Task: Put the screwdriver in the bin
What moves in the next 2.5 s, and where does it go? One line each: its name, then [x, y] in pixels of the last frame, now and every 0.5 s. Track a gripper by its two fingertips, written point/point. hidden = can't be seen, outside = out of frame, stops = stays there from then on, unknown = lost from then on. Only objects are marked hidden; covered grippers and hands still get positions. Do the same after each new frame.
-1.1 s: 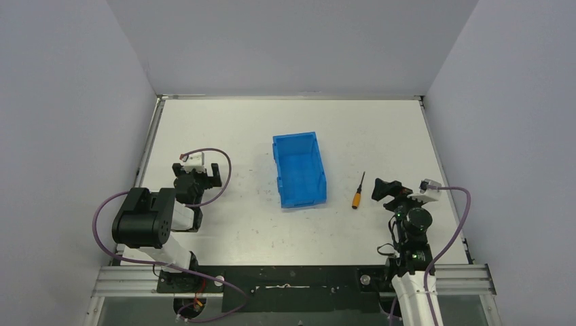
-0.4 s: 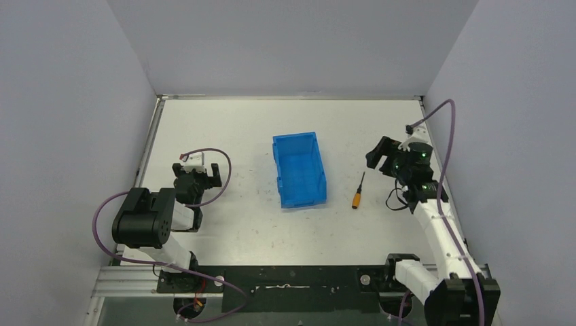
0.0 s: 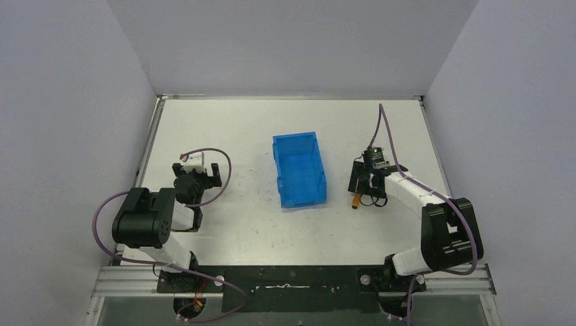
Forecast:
orange-handled screwdriver: [359, 191] [344, 170] [318, 138] [301, 170] [300, 179] [300, 179]
right gripper: [350, 190]/[369, 194] [340, 177]/[348, 178] [317, 151]/[324, 151] [300, 180]/[308, 178] [297, 186]/[308, 183] [289, 175]/[314, 169]

